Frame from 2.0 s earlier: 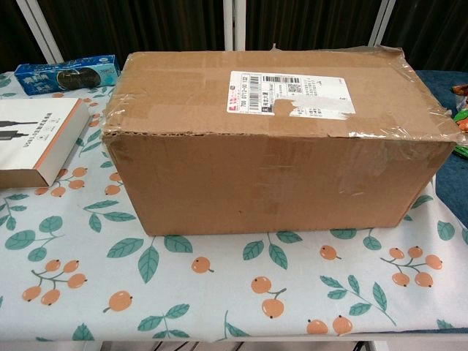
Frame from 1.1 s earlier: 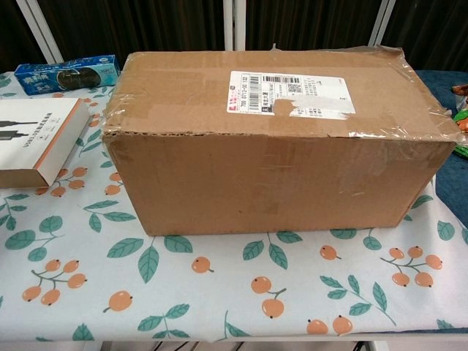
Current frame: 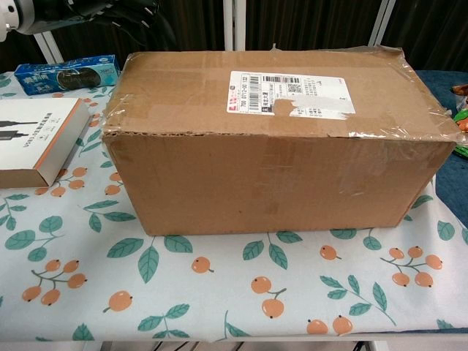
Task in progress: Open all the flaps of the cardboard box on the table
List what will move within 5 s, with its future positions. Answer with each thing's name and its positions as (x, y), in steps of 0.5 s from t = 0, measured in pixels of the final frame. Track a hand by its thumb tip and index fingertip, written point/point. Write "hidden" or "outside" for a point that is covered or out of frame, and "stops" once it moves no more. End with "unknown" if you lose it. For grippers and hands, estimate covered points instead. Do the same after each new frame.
brown cardboard box: (278, 139) (278, 139) (278, 128) (277, 122) (270, 150) (272, 157) (275, 151) (275, 151) (275, 151) (275, 146) (273, 135)
left robot hand: (145, 45)/(176, 48) (152, 53)/(186, 51) (150, 16)/(183, 10) outside outside outside outside outside outside outside outside
right robot hand: outside outside outside outside outside outside (384, 114)/(331, 16) (377, 124)/(318, 24) (371, 130)/(312, 32) (357, 71)/(314, 0) outside

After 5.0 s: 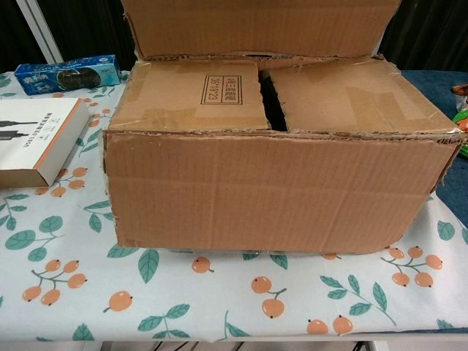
brown cardboard box: (273, 135) (275, 146) (275, 146) (275, 146) (275, 146) (276, 146) (282, 147) (284, 145) (301, 140) stops
right robot hand: outside outside outside (355, 46)/(316, 69) (323, 70)/(288, 99) (304, 84)/(272, 113) (306, 74)/(279, 111) (330, 15)/(297, 60) outside outside outside

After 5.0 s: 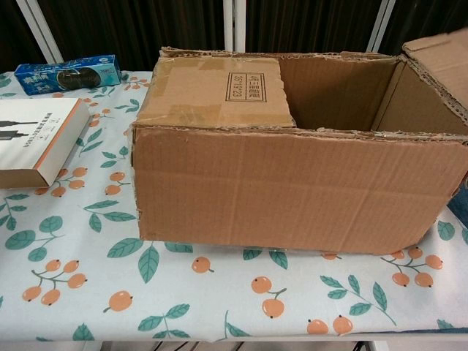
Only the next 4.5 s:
brown cardboard box: (301, 143) (298, 146) (298, 146) (296, 145) (281, 141) (277, 141) (269, 138) (269, 141) (279, 144) (279, 144)
right robot hand: outside outside (359, 99)/(290, 16) (282, 98)/(221, 14) (257, 53)/(214, 2) outside (90, 15)/(62, 0) (99, 16)/(72, 0) outside outside

